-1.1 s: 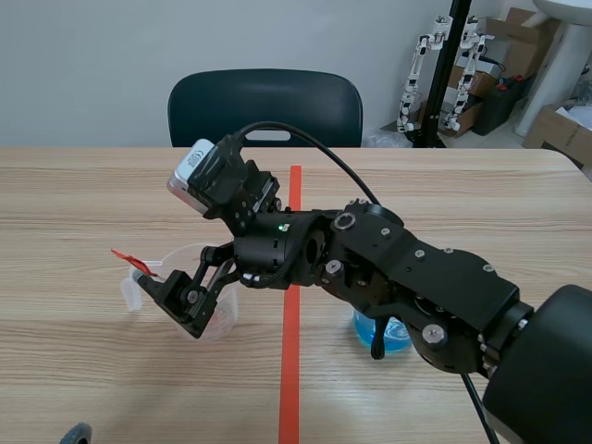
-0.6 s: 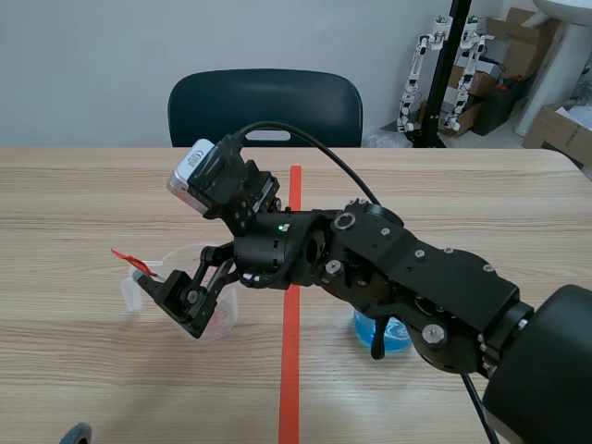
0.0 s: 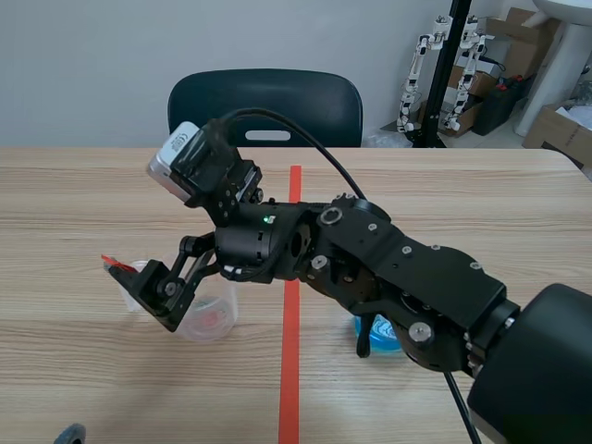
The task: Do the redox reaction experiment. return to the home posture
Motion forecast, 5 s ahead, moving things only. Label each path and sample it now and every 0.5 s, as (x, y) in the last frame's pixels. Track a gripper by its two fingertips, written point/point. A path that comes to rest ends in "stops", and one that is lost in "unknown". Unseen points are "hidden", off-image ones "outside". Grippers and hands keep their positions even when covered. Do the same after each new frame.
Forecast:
red-handled grey spatula: (160, 283) (152, 301) stops
robot's left gripper: outside/(62, 430) outside outside outside/(25, 263) outside/(27, 277) outside/(44, 299) outside/(27, 278) stops
robot's right gripper: (118, 256)/(177, 187) (58, 205)/(131, 123) (95, 148)/(157, 16) (335, 92)/outside (402, 209)/(484, 121) (435, 222)/(510, 127) (429, 237)/(499, 133) (459, 263)/(525, 163) (464, 269)/(529, 168) (514, 164)/outside (522, 155)/outside

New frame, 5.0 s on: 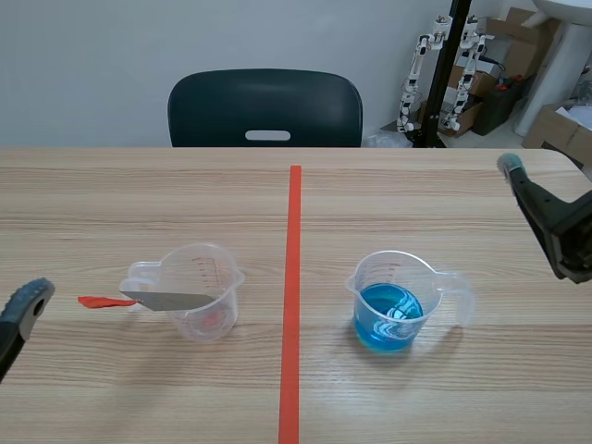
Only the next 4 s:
robot's right gripper: (522, 155)/outside (516, 186)/outside (509, 219)/outside (509, 219)/outside (509, 219)/outside (509, 219)/outside (510, 222)/outside (512, 225)/outside (505, 235)/outside

